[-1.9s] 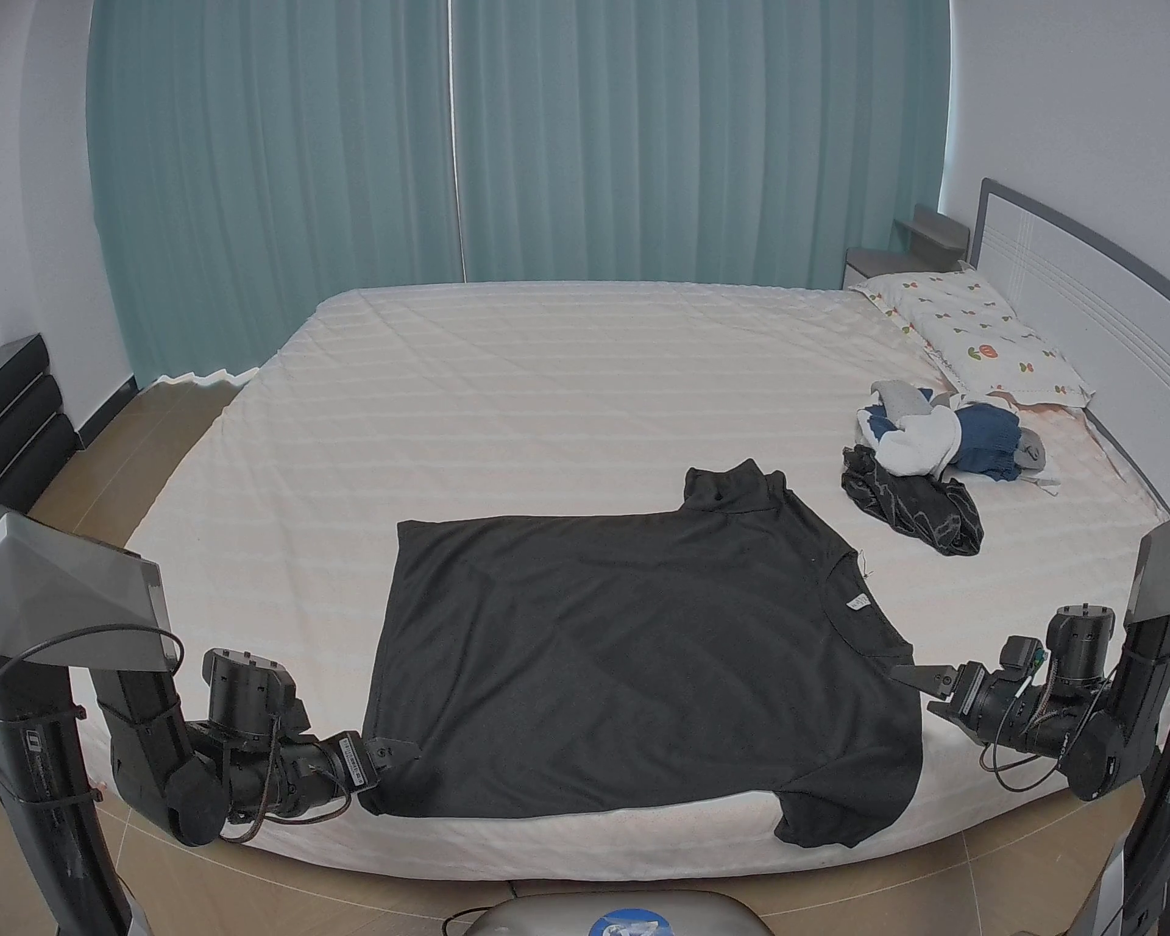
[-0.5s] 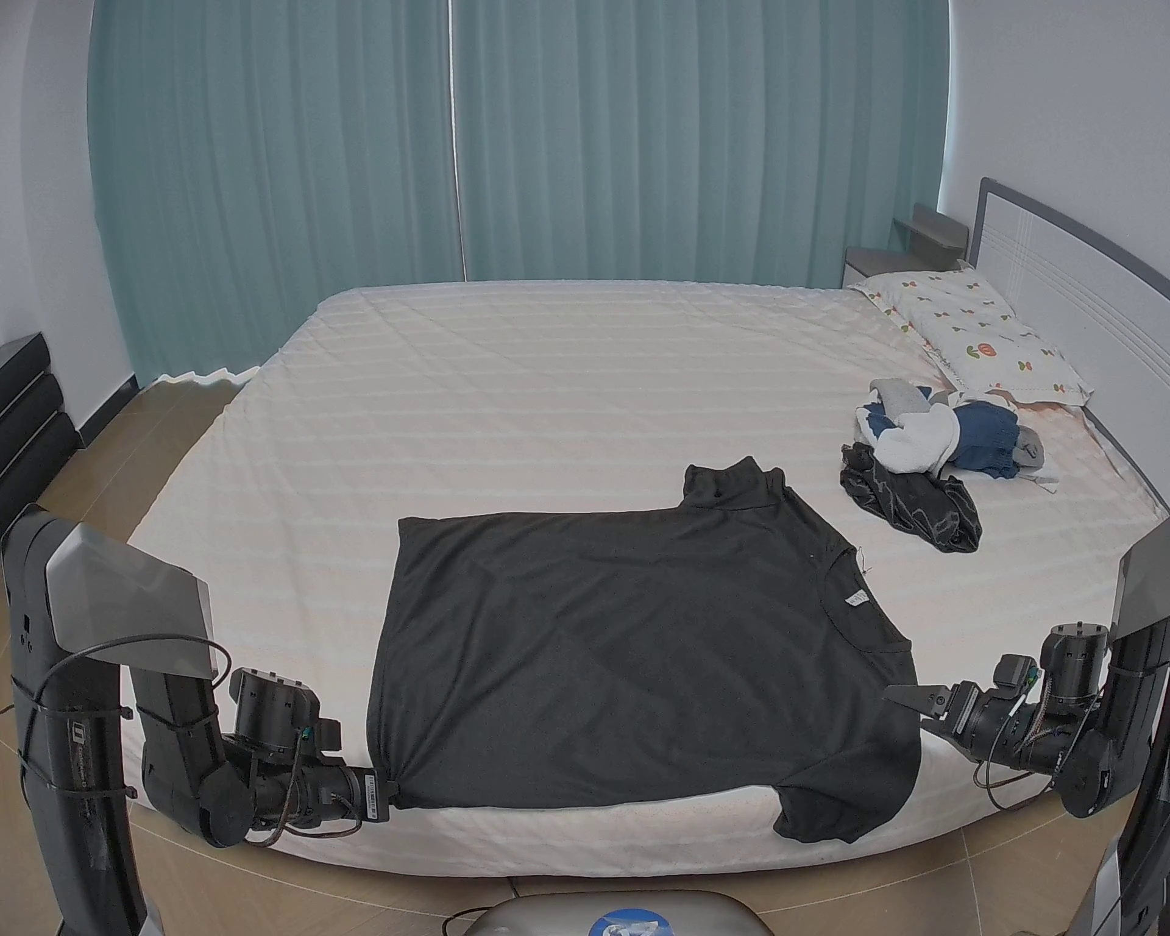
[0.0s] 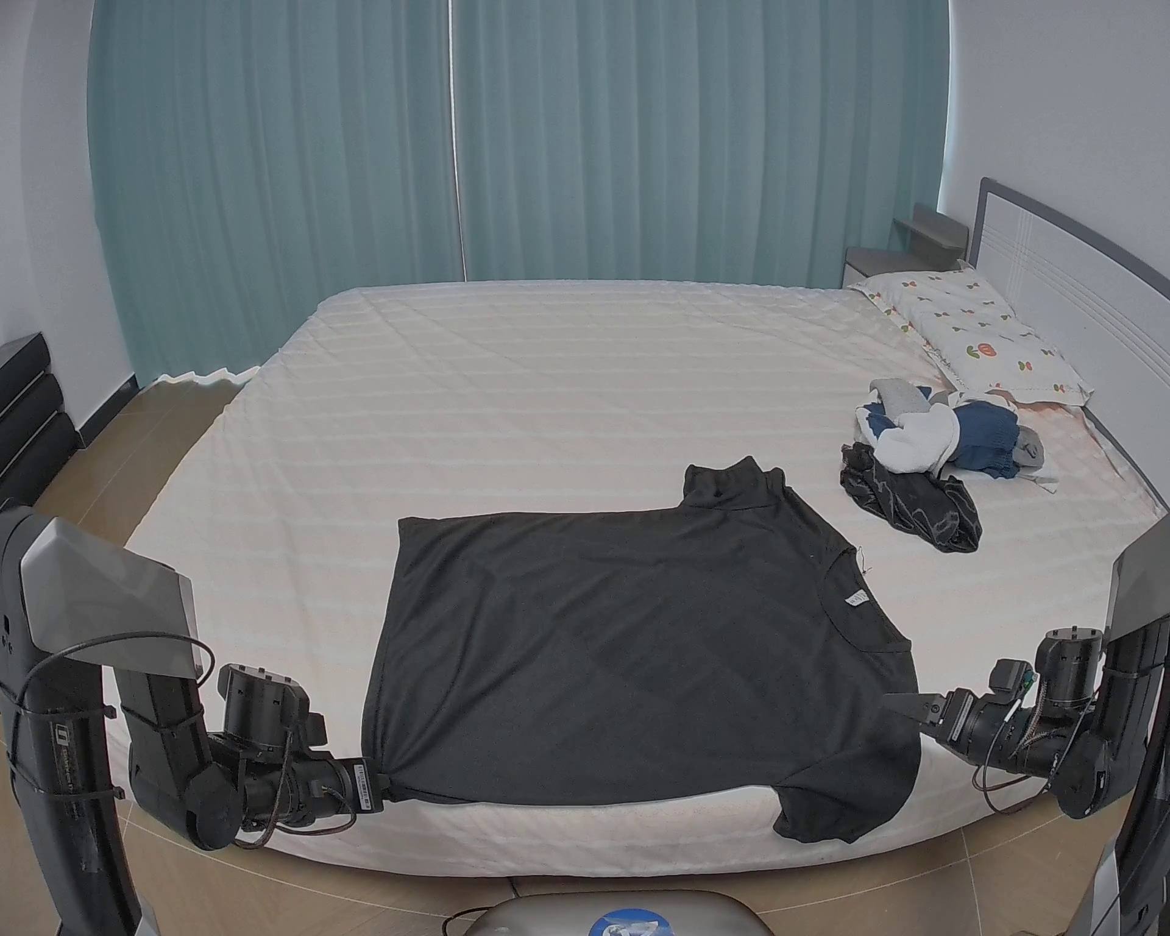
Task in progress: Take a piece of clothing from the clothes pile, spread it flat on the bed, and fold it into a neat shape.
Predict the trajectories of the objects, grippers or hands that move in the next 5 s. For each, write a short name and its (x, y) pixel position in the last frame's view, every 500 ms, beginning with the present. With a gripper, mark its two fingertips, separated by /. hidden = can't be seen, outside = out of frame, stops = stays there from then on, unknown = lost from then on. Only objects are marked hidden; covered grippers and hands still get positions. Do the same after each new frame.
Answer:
robot's right gripper: (887, 694)/(925, 721) (884, 727)/(925, 748) (891, 719)/(932, 741) (911, 703)/(913, 705) (907, 656)/(909, 657) (885, 621)/(901, 629) (897, 641)/(936, 665) (885, 705)/(927, 714) (865, 714)/(907, 721) (891, 717)/(894, 718) (909, 733)/(912, 734)

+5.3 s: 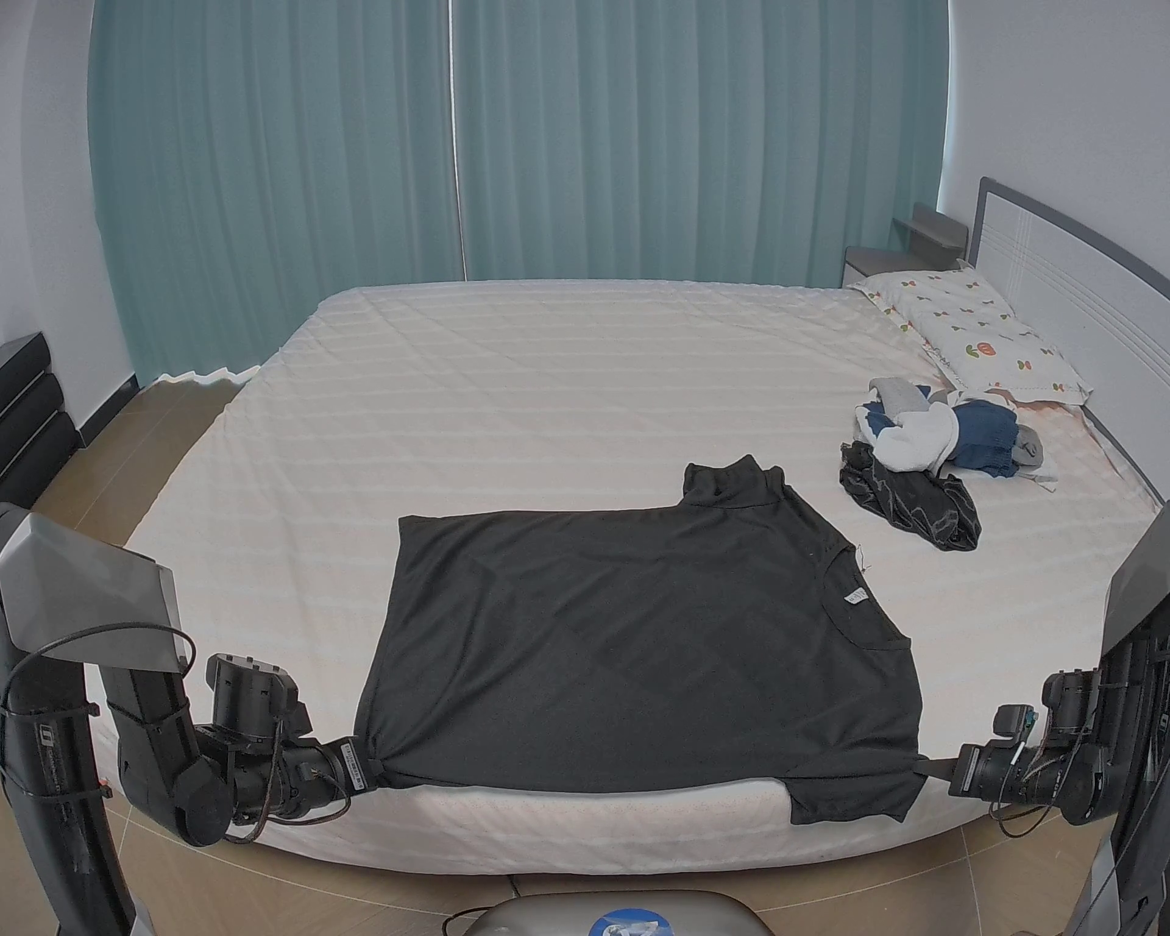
black t-shirt: (651, 649) (651, 653) (649, 671) (647, 689) (644, 684) (646, 661) (643, 649) stops
robot's left gripper: (376, 767)/(380, 766) (362, 769)/(366, 768) (361, 798)/(365, 798) (353, 831)/(358, 831) (352, 824)/(356, 824) (352, 747)/(356, 746) (351, 712)/(355, 710) (358, 751)/(362, 749) (353, 711)/(380, 695) (368, 725)/(426, 688) (378, 735)/(445, 714)
robot's right gripper: (919, 761)/(921, 761) (923, 779)/(925, 779) (944, 791)/(946, 792) (949, 803)/(952, 803) (954, 775)/(956, 775) (943, 722)/(945, 722) (937, 670)/(938, 671) (944, 665)/(945, 666) (941, 660)/(942, 661) (929, 670)/(930, 671) (925, 678)/(927, 680)

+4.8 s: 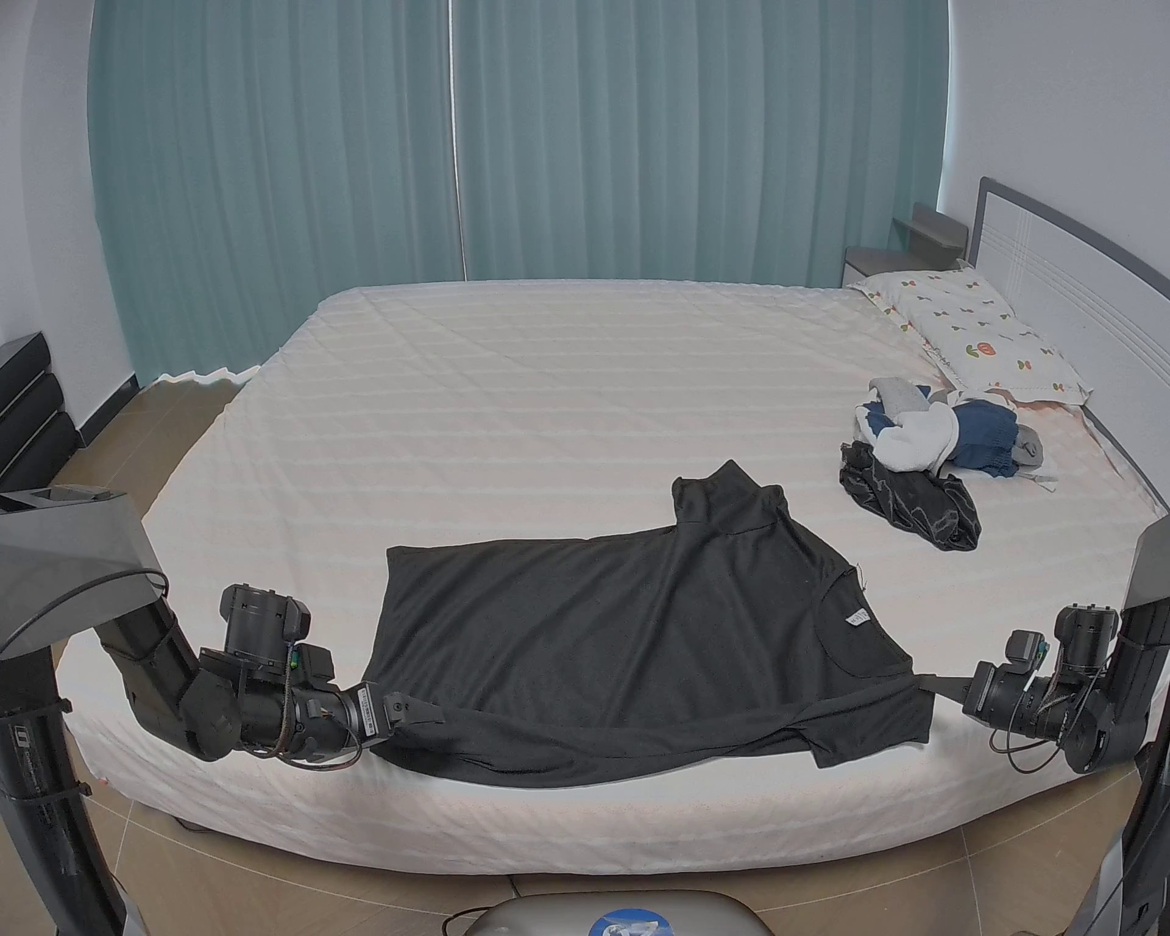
black t-shirt: (647, 651) (647, 651) (647, 651) (646, 651) (648, 640) (651, 627) stops
robot's left gripper: (378, 739)/(441, 715) (400, 732)/(442, 721) (398, 735)/(401, 734) (365, 748)/(369, 746) (357, 723)/(360, 721) (354, 639)/(357, 636) (371, 632)/(374, 629) (341, 661)/(388, 607) (347, 684)/(395, 628) (382, 646)/(432, 586) (413, 644)/(470, 592)
robot's right gripper: (926, 676)/(928, 677) (925, 679)/(927, 680) (928, 675)/(930, 676) (933, 679)/(934, 680) (937, 656)/(938, 657) (929, 614)/(930, 615) (892, 607)/(893, 608) (896, 595)/(925, 627) (926, 605)/(951, 651) (910, 625)/(934, 674) (906, 633)/(930, 682)

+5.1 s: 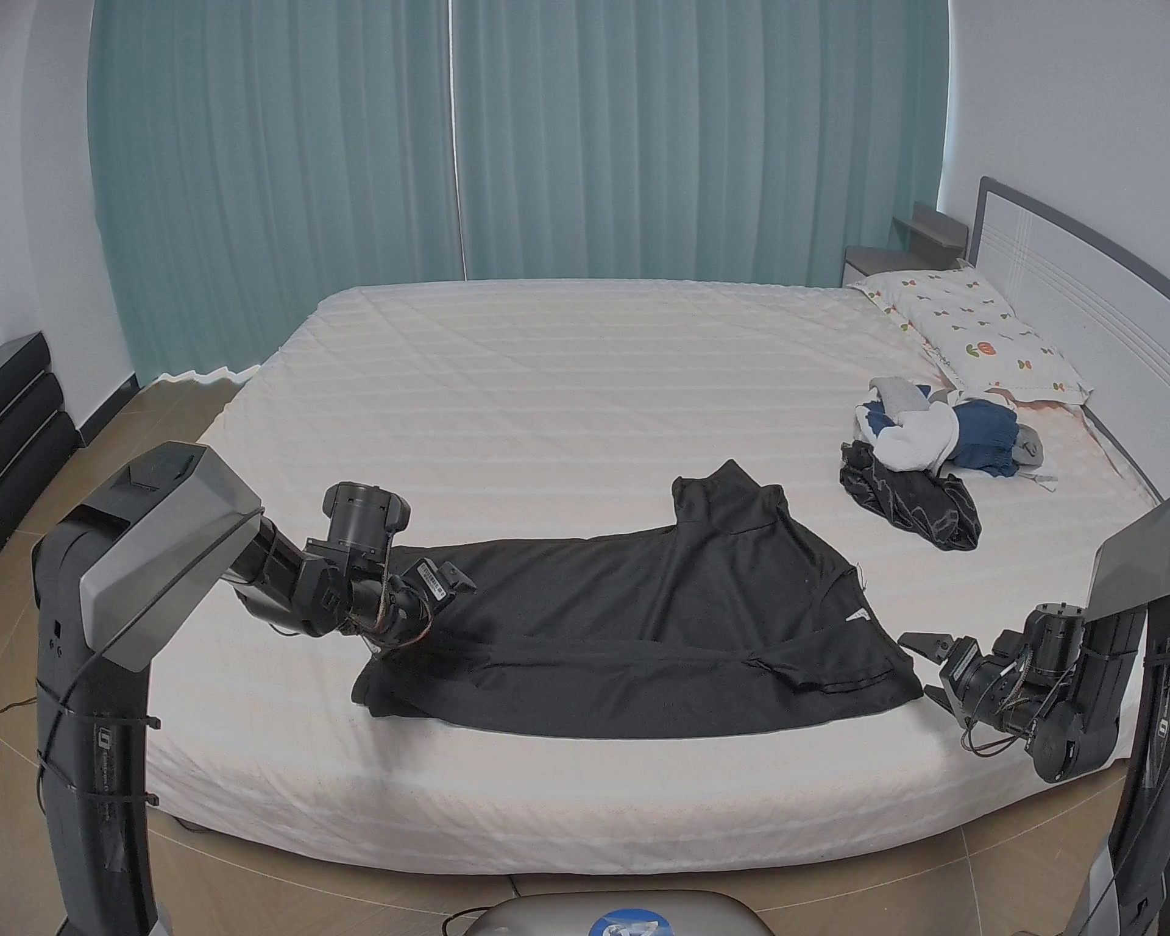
robot's left gripper: (414, 640)/(471, 589) (371, 604)/(414, 547) (387, 616)/(432, 569) (400, 610)/(446, 567) (401, 614)/(447, 573) (422, 610)/(426, 607) (400, 609)/(403, 606) (379, 584)/(382, 581) stops
robot's right gripper: (906, 633)/(930, 682) (907, 633)/(931, 682) (907, 635)/(931, 684) (905, 638)/(929, 686) (904, 638)/(928, 687) (904, 639)/(928, 687) (900, 623)/(927, 666) (873, 607)/(907, 646) (847, 598)/(887, 626) (823, 589)/(868, 615) (819, 585)/(865, 610)

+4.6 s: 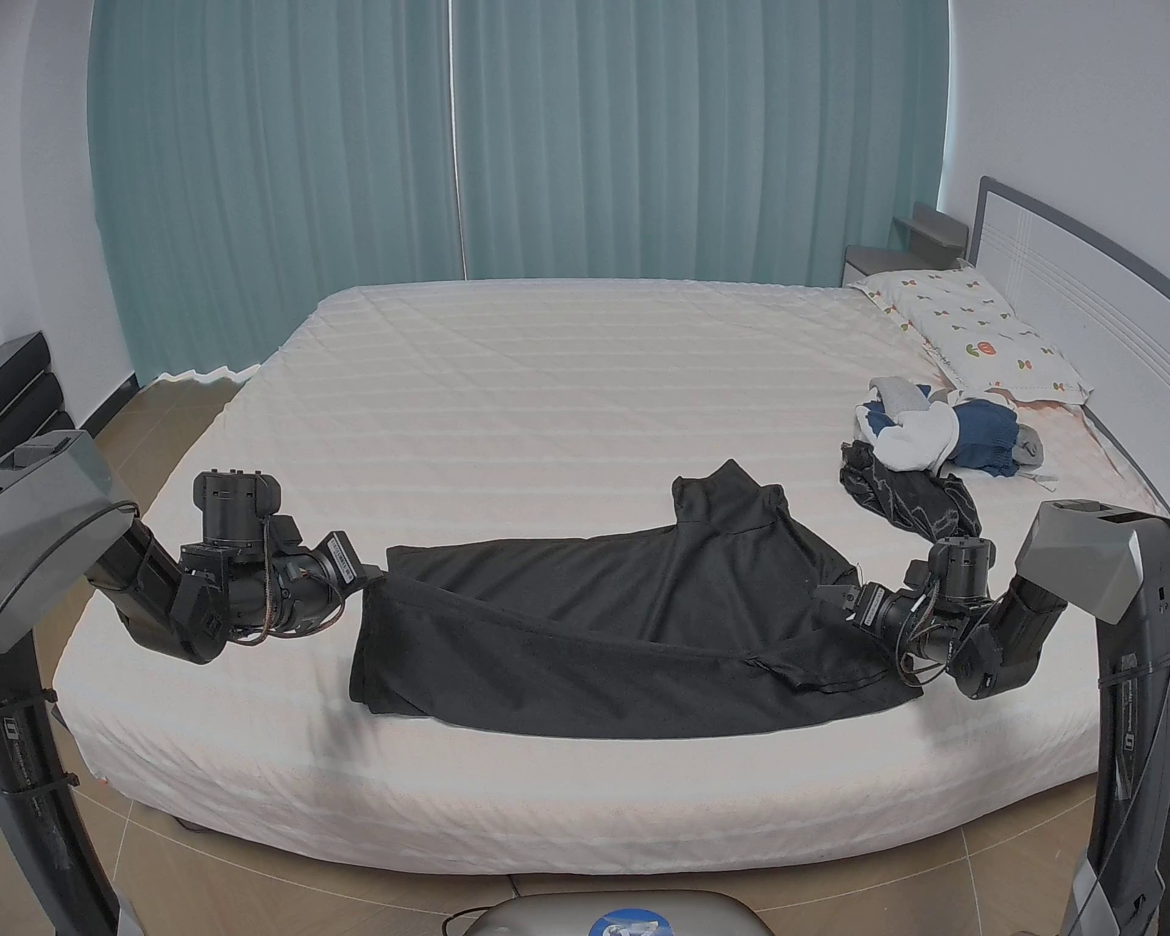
robot's left gripper: (377, 575)/(380, 572) (378, 576)/(381, 574) (378, 578)/(381, 575) (378, 582)/(381, 579) (378, 585)/(381, 583) (378, 587)/(381, 585) (378, 586)/(381, 584) (377, 586)/(380, 584) (360, 606)/(363, 603) (331, 655)/(334, 652) (325, 684)/(329, 681)
robot's right gripper: (822, 584)/(868, 610) (818, 585)/(863, 610) (820, 593)/(862, 616) (846, 609)/(849, 610) (863, 602)/(865, 604) (831, 594)/(876, 616) (846, 615)/(858, 618) (859, 609)/(861, 610) (892, 589)/(894, 590) (928, 594)/(930, 595) (932, 617)/(934, 618)

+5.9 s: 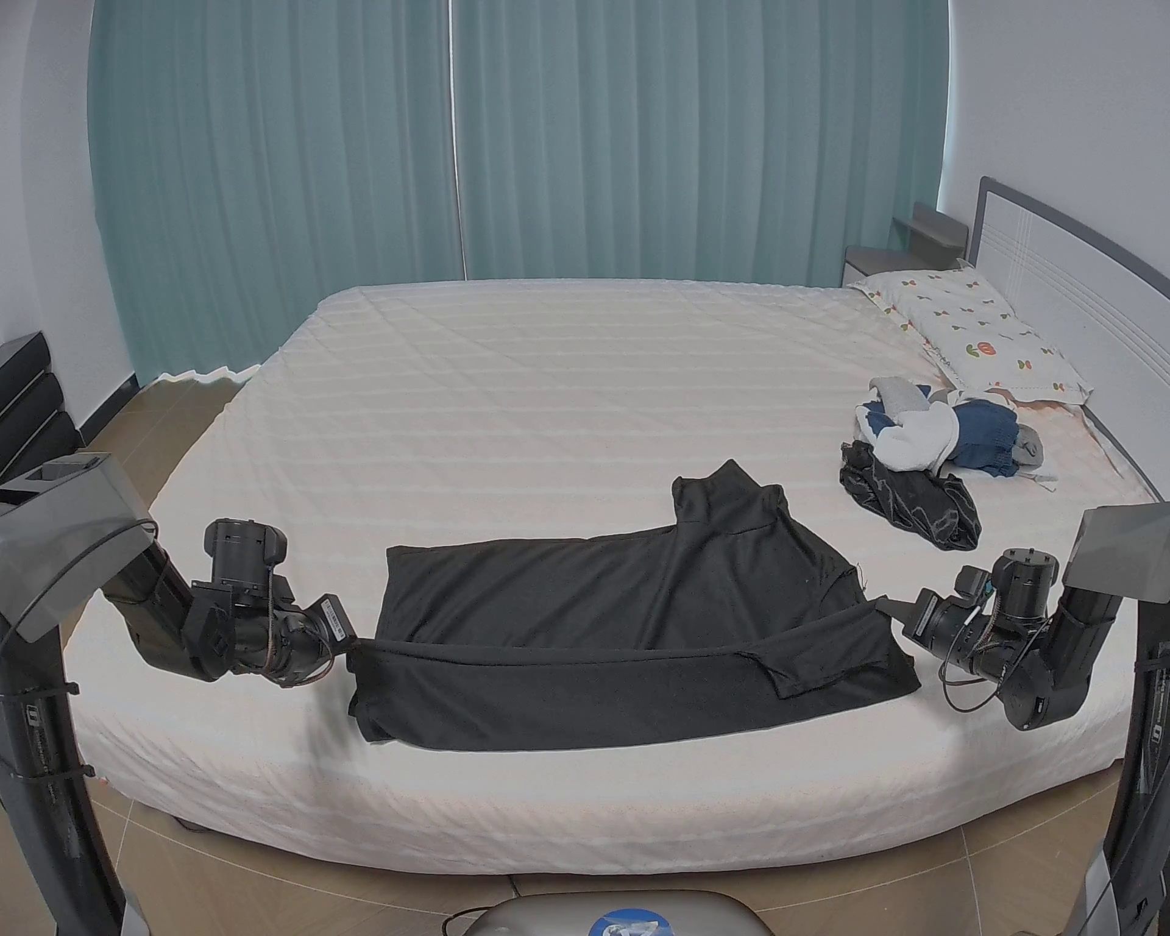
black t-shirt: (636, 633) (636, 633) (636, 633) (640, 658) (642, 682) (643, 697) stops
robot's left gripper: (357, 643)/(360, 641) (370, 653)/(377, 648) (345, 676)/(398, 630) (338, 676)/(385, 619) (335, 670)/(382, 612) (344, 604)/(388, 547) (361, 588)/(408, 540) (367, 615)/(417, 572) (390, 598)/(393, 595) (377, 590)/(380, 587) (371, 582)/(374, 578)
robot's right gripper: (884, 597)/(886, 599) (867, 612)/(869, 613) (865, 593)/(904, 620) (909, 566)/(934, 615) (903, 570)/(928, 618) (894, 577)/(920, 625) (889, 588)/(918, 632) (889, 594)/(917, 637) (865, 578)/(896, 620) (822, 538)/(871, 568) (788, 518)/(846, 539)

